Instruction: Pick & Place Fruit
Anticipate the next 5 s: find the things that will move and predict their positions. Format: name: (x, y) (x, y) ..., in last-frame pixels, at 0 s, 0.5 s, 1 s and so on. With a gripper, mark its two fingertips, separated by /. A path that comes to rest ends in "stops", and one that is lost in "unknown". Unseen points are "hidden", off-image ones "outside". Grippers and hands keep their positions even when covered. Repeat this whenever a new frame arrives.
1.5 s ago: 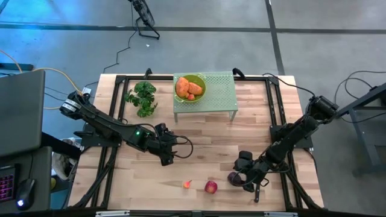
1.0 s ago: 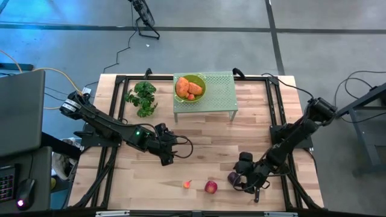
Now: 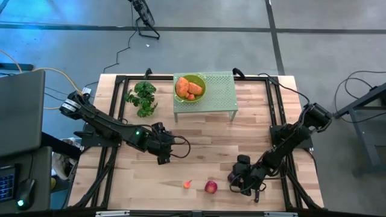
dark purple plum: (234, 178) (227, 167) (221, 155) (212, 138) (207, 121) (208, 101) (206, 84) (200, 81) (198, 84) stops
robot's right gripper: (232, 185)/(231, 175) (228, 181)/(228, 170) (219, 165)/(219, 154) (208, 143)/(210, 133) (202, 125)/(204, 115) (203, 104)/(206, 95) (201, 87)/(205, 79) (195, 84)/(199, 76) (193, 87)/(197, 79) (193, 89)/(197, 80) (193, 91)/(197, 81)

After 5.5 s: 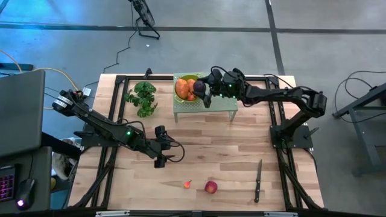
dark purple plum: (199, 87) (198, 90) (193, 95) stops
robot's left gripper: (174, 141)/(175, 155) (174, 141)/(175, 155) (174, 142)/(174, 156) (177, 149)/(175, 164) (181, 158)/(177, 172) (184, 164)/(179, 179) (185, 167)/(179, 182) (186, 167)/(179, 182) (188, 176)/(181, 190) (190, 180)/(182, 193) (191, 179)/(183, 192)
robot's right gripper: (192, 91)/(197, 80) (191, 89)/(195, 78) (193, 86)/(198, 75) (203, 93)/(207, 81) (218, 109)/(220, 96) (228, 129)/(227, 115) (234, 139)/(234, 126) (237, 146)/(238, 133) (234, 145)/(235, 133) stops

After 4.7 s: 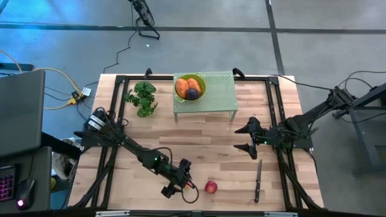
small red-orange pear: (187, 184) (187, 184) (187, 184) (187, 184) (187, 183) (186, 179) (185, 173) (189, 150) (191, 125) (190, 100) (187, 77)
robot's left gripper: (190, 179)/(182, 192) (191, 180)/(183, 192) (192, 179)/(184, 191) (190, 181)/(185, 189) (189, 183)/(186, 188) (187, 181)/(184, 186) (189, 172)/(186, 177) (192, 150)/(190, 155) (195, 121)/(194, 126) (197, 97)/(197, 103) (189, 69)/(192, 73)

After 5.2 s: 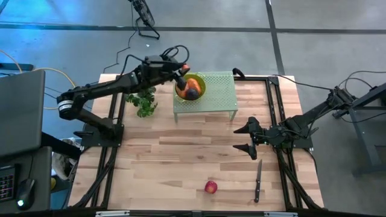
small red-orange pear: (185, 68) (188, 73) (189, 76) stops
robot's left gripper: (187, 65)/(190, 69) (189, 70)/(192, 73) (190, 73)/(193, 77) (189, 73)/(193, 78) (188, 71)/(193, 78) (186, 71)/(190, 79) (185, 93)/(189, 102) (181, 114)/(184, 123) (178, 132)/(182, 140) (175, 145)/(179, 153) (171, 147)/(175, 155)
robot's right gripper: (233, 146)/(233, 133) (232, 144)/(234, 131) (232, 143)/(234, 131) (232, 140)/(234, 127) (231, 134)/(234, 122) (230, 134)/(234, 122) (231, 140)/(232, 128) (231, 155)/(228, 140) (228, 162)/(222, 148) (224, 166)/(218, 152) (223, 178)/(215, 162)

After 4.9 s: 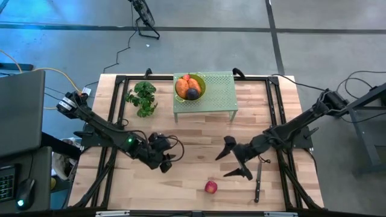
red apple: (211, 187) (211, 187) (211, 187) (211, 187) (211, 187) (211, 187) (212, 187) (209, 184) (204, 175) (200, 160) (197, 142)
robot's right gripper: (223, 176)/(216, 160) (221, 184)/(212, 170) (218, 189)/(208, 177) (218, 194)/(208, 182) (216, 195)/(206, 183) (215, 195)/(205, 184) (214, 193)/(207, 185) (211, 191)/(205, 183) (204, 183)/(200, 172) (200, 168)/(197, 157) (195, 150)/(194, 138)

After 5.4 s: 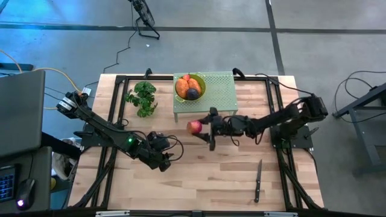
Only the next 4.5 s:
red apple: (194, 127) (192, 111) (189, 98) (199, 83) (201, 79) (201, 81) stops
robot's right gripper: (192, 133)/(193, 123) (189, 115)/(191, 106) (186, 104)/(189, 95) (196, 84)/(200, 76) (198, 84)/(202, 77) (196, 87)/(200, 79) (195, 89)/(199, 80) (195, 88)/(200, 80) (194, 88)/(200, 76) (194, 86)/(199, 73)

